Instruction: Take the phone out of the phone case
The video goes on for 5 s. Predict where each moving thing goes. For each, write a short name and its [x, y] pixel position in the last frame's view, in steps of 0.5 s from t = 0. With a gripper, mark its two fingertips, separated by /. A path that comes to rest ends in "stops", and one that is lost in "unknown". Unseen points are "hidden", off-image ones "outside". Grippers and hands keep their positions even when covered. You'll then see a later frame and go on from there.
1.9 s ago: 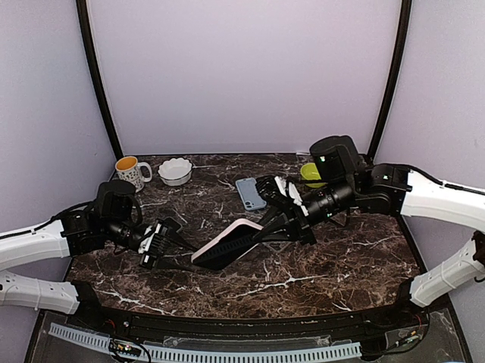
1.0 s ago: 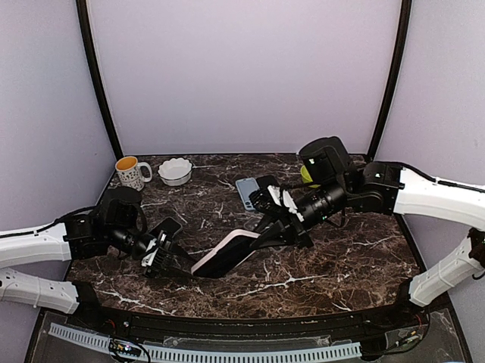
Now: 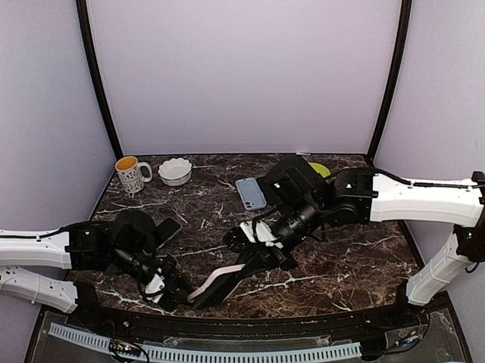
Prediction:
pink phone case: [218, 285] [222, 271] [240, 244] [230, 233] [220, 221] [212, 211] [212, 211] [211, 213] [207, 214] [205, 217] [203, 220]
black phone with purple edges: [219, 287] [222, 273] [240, 245] [230, 233] [220, 222] [212, 212] [212, 212] [211, 213] [207, 215] [205, 218] [203, 221]
robot's left gripper: [199, 294]/[194, 301] [202, 271]/[195, 286] [185, 218]/[186, 233] [181, 213]/[181, 230] [182, 216]/[181, 233] [182, 214]/[182, 230] [182, 213]/[183, 229] [182, 212]/[183, 229] [182, 214]/[182, 230] [182, 217]/[182, 233] [182, 218]/[182, 238]
robot's right gripper: [236, 278]/[234, 275] [239, 271]/[238, 267] [261, 243]/[260, 238] [243, 218]/[244, 213] [234, 219]/[234, 214] [235, 216]/[235, 211] [235, 217]/[235, 212] [233, 219]/[234, 214] [230, 221]/[230, 216] [227, 225]/[228, 220] [224, 229]/[224, 224]

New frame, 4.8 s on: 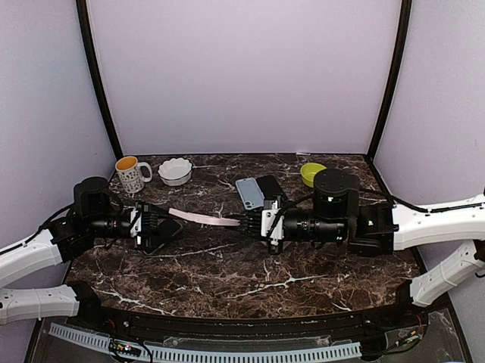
pink phone case: [205, 219] [200, 223] [194, 225] [187, 224] [189, 225] [191, 232] [199, 238] [204, 246] [205, 251] stops
black phone with purple edges: [205, 219] [200, 224] [194, 226] [187, 225] [189, 226] [191, 233] [199, 238] [204, 247] [205, 252] stops
robot's left gripper: [182, 217]/[182, 237] [182, 218]/[182, 237] [181, 218]/[182, 235] [181, 220]/[182, 230] [184, 229]/[184, 233] [187, 232]/[187, 236] [192, 239]/[192, 242] [192, 247]/[191, 251] stops
robot's right gripper: [226, 227]/[226, 222] [223, 231]/[223, 226] [217, 242]/[217, 238] [210, 237]/[210, 233] [209, 243]/[212, 227] [214, 255]/[224, 216] [182, 239]/[198, 208] [174, 237]/[191, 210] [191, 230]/[207, 212] [183, 251]/[198, 233] [187, 248]/[196, 237]

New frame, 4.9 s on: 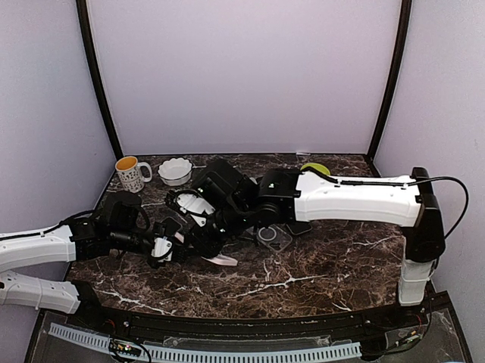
pink phone case: [205, 252] [206, 249] [208, 246] [253, 232] [299, 219] [333, 217] [336, 226] [339, 229] stops
black phone with purple edges: [205, 253] [206, 251] [208, 252] [207, 252] [206, 253] [208, 256] [213, 261] [225, 267] [241, 265] [240, 251] [238, 252]
robot's left gripper: [194, 249]/[193, 252] [192, 246]/[191, 249] [192, 247]/[191, 250] [192, 245]/[192, 248] [193, 247]/[192, 250] [193, 249]/[193, 253] [196, 256]/[195, 260] [210, 263]/[209, 266] [226, 262]/[226, 263] [224, 251]/[225, 254] [220, 245]/[224, 256]
robot's right gripper: [186, 248]/[196, 236] [193, 243]/[196, 239] [200, 242]/[202, 240] [232, 238]/[234, 236] [296, 207]/[298, 206] [336, 204]/[338, 204] [329, 207]/[348, 213] [322, 192]/[344, 192] [315, 196]/[336, 192] [318, 191]/[338, 187] [318, 191]/[339, 187]

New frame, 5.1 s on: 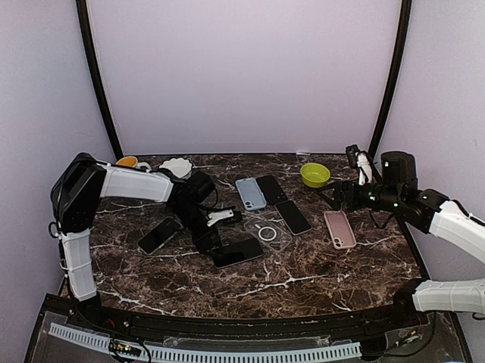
black phone in clear case: [160, 235] [160, 235] [160, 235] [160, 235] [160, 235] [164, 234] [178, 227] [196, 205] [199, 193] stops
robot's left gripper: [218, 243]/[222, 257] [177, 212]/[197, 232] [150, 223]/[173, 237] [151, 228]/[171, 242] [152, 230]/[169, 245] [155, 230]/[168, 242] [175, 218]/[187, 232] [191, 196]/[202, 213] [196, 184]/[207, 203] stops
robot's right gripper: [318, 191]/[339, 187] [315, 191]/[336, 187] [313, 187]/[335, 183] [315, 187]/[336, 181] [315, 189]/[336, 182] [312, 192]/[332, 186] [296, 201]/[315, 196] [262, 195]/[281, 195] [226, 188]/[246, 196] [213, 184]/[227, 192] [213, 183]/[216, 186]

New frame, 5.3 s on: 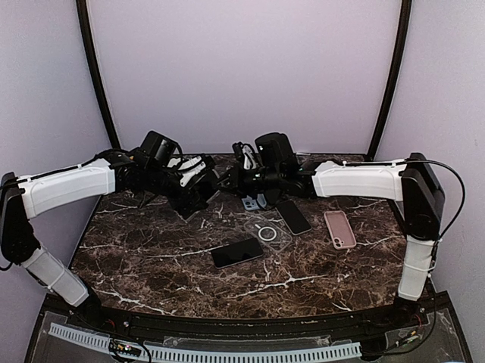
black phone in clear case: [199, 194] [213, 196] [235, 194] [251, 219] [250, 247] [244, 250] [242, 258] [239, 265] [236, 272] [233, 274] [232, 270]
robot's left gripper: [195, 186]/[206, 205] [185, 178]/[199, 205] [187, 185]/[196, 218] [204, 221]/[197, 249] [218, 248]/[209, 268] [220, 258]/[214, 271] [219, 268]/[214, 278] [218, 282]/[213, 291] [214, 291]/[206, 302] [212, 277]/[207, 287] [211, 275]/[208, 281]
robot's right gripper: [214, 186]/[216, 187] [225, 187]/[227, 187] [258, 197]/[259, 195] [276, 218]/[276, 214] [274, 244]/[272, 240] [266, 244]/[265, 240] [263, 253]/[261, 249] [261, 266]/[259, 262] [252, 276]/[249, 272] [248, 264]/[247, 260] [249, 265]/[248, 260]

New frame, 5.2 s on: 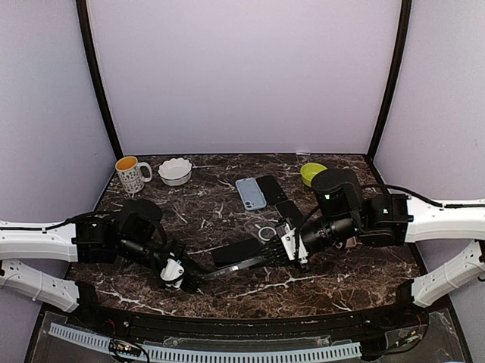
black phone in clear case: [231, 268] [227, 276] [223, 280] [224, 224] [212, 191] [200, 193] [194, 199] [188, 204] [185, 205] stops
robot's left gripper: [211, 275]/[207, 282] [206, 284]/[203, 290] [206, 283]/[199, 295] [188, 215]/[189, 250] [175, 189]/[179, 221] [172, 201]/[171, 223] [171, 209]/[170, 225] [171, 213]/[169, 226] [169, 224]/[168, 234] [169, 228]/[168, 237] [170, 232]/[168, 241]
robot's right gripper: [249, 266]/[248, 261] [242, 276]/[240, 272] [237, 277]/[235, 273] [254, 221]/[254, 216] [240, 192]/[240, 187] [229, 197]/[230, 192] [225, 201]/[225, 196] [221, 207]/[221, 202] [217, 205]/[217, 201] [215, 203]/[216, 200] [214, 202]/[214, 199]

